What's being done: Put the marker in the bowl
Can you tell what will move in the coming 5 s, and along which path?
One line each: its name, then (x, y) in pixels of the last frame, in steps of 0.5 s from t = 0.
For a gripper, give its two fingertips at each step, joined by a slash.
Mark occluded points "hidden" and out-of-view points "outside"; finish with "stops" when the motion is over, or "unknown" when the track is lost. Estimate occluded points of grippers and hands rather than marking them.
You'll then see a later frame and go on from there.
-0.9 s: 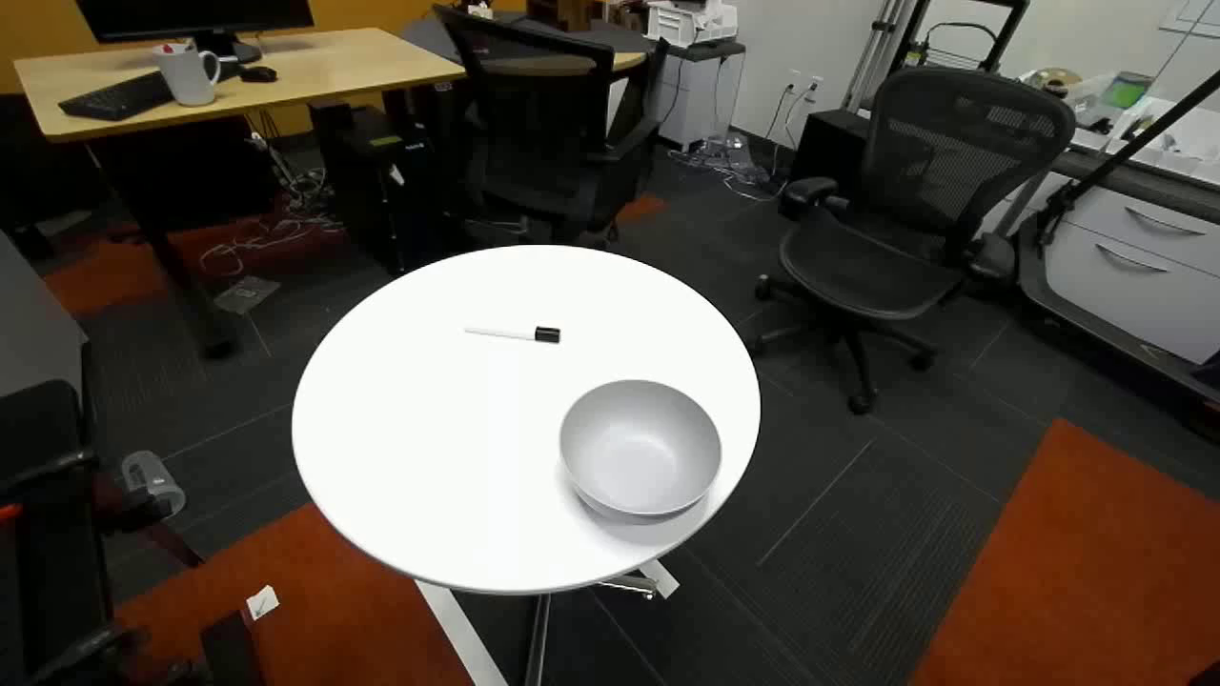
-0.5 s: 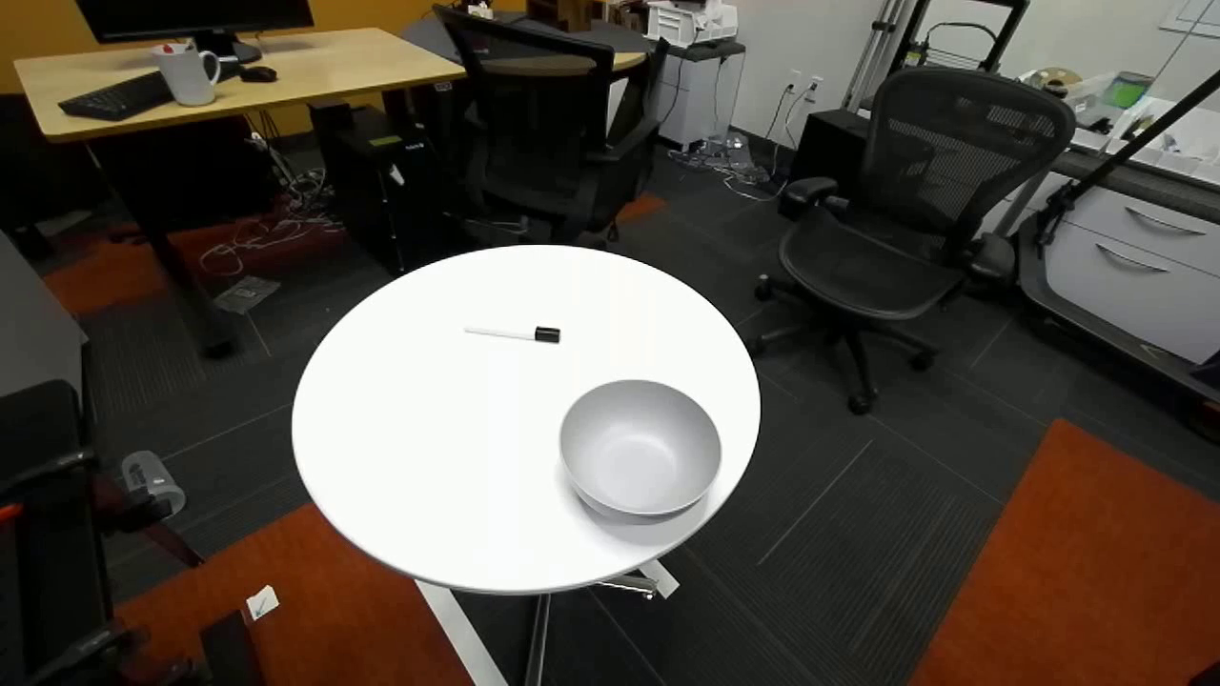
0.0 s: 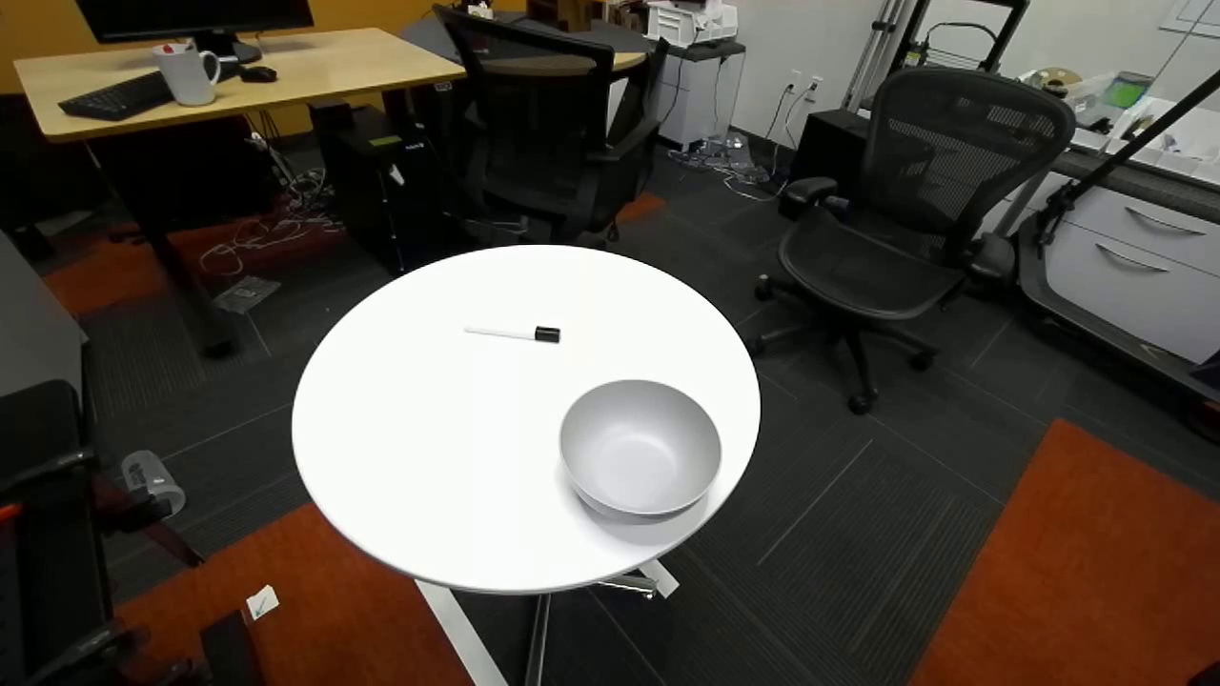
gripper: outside (199, 99)/(212, 71) (307, 171)/(336, 133) (394, 222)/(423, 178) (435, 249)/(464, 208) (454, 289)/(481, 250) (469, 309)/(495, 271) (483, 320)/(508, 284) (480, 336)/(507, 301) (484, 341)/(507, 311) (493, 335)/(500, 326)

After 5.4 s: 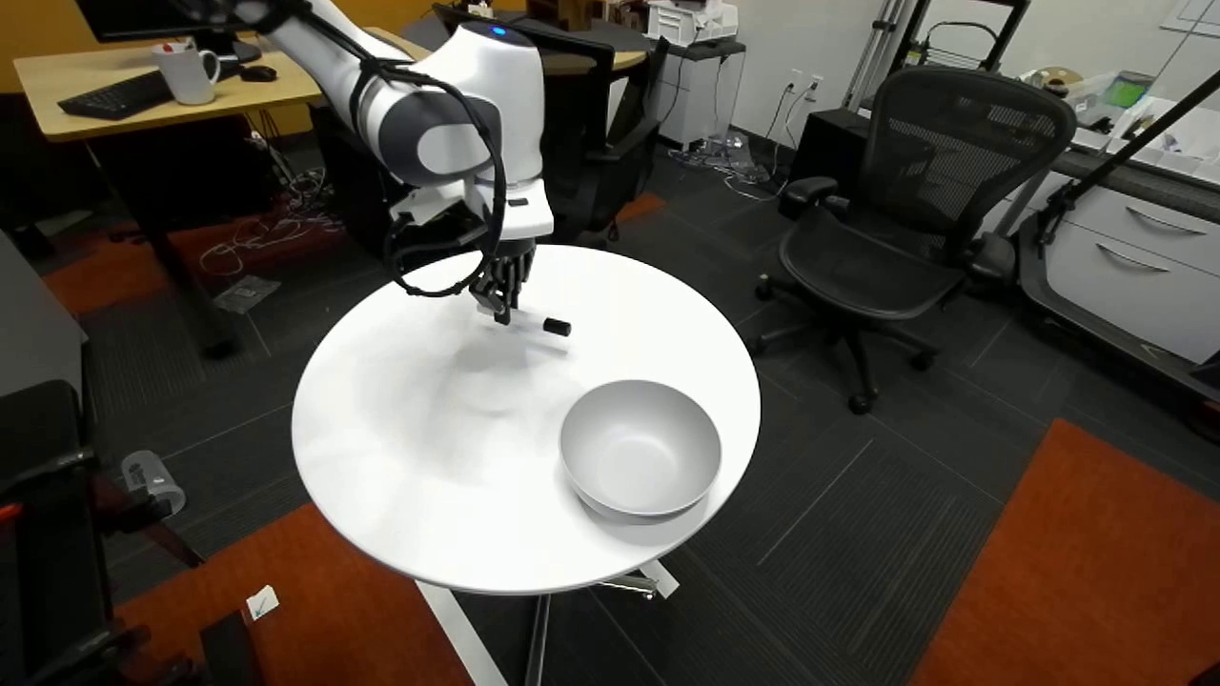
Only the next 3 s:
white marker with black cap: (522, 318) (557, 302) (586, 336) (610, 381) (632, 433) (637, 461) (631, 467)
gripper: (504, 321)/(510, 313) (533, 304)/(542, 295) (563, 333)/(575, 322) (578, 382)/(591, 372) (590, 411)/(616, 391) (587, 410)/(643, 365) (590, 407)/(647, 361)

